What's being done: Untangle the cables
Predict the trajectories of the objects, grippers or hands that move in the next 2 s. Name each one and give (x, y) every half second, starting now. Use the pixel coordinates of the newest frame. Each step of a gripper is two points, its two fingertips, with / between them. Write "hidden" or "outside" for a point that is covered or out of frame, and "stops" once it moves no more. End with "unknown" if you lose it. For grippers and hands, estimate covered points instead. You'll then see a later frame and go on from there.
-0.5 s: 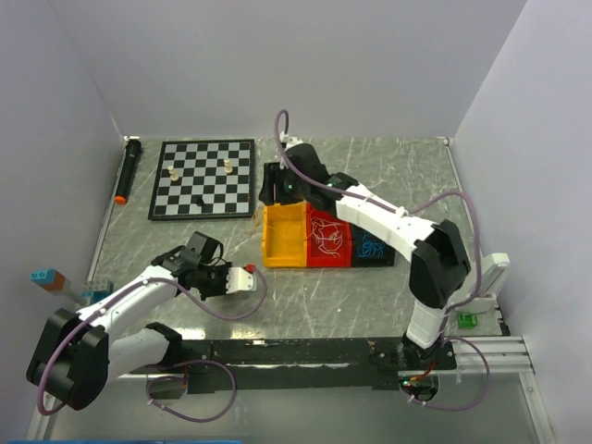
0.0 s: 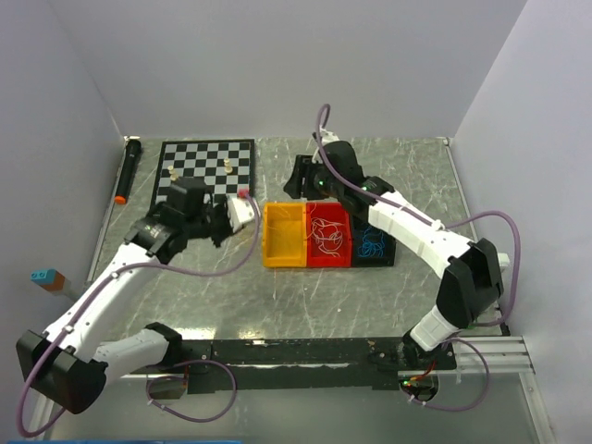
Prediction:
robot's left gripper: (246, 226)/(246, 226) (285, 201)/(285, 201) (287, 228)/(287, 228) (286, 221)/(300, 240) (275, 207)/(293, 228)
robot's right gripper: (285, 188)/(301, 188) (321, 182)/(337, 185) (326, 176)/(342, 180) (324, 178)/(342, 181) (328, 177)/(349, 181)

